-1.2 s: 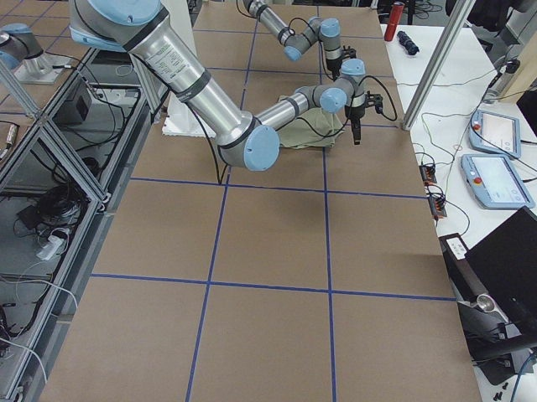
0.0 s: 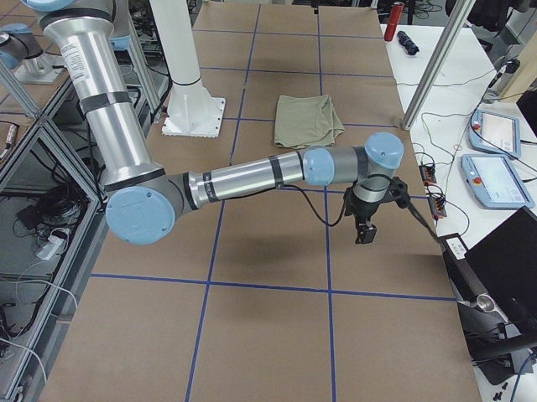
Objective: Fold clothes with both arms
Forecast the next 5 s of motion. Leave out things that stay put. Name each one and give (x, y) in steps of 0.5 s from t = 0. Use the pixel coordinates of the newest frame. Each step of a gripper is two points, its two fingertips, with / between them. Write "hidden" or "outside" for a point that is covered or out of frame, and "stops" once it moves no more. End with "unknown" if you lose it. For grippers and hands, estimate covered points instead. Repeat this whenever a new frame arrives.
robot's left gripper: (323, 7)/(317, 17) outside/(304, 2) outside outside outside outside outside stops
robot's right gripper: (351, 212)/(362, 237) (312, 252)/(319, 280) (308, 249)/(313, 277) (301, 250)/(304, 279) (298, 250)/(301, 279) stops

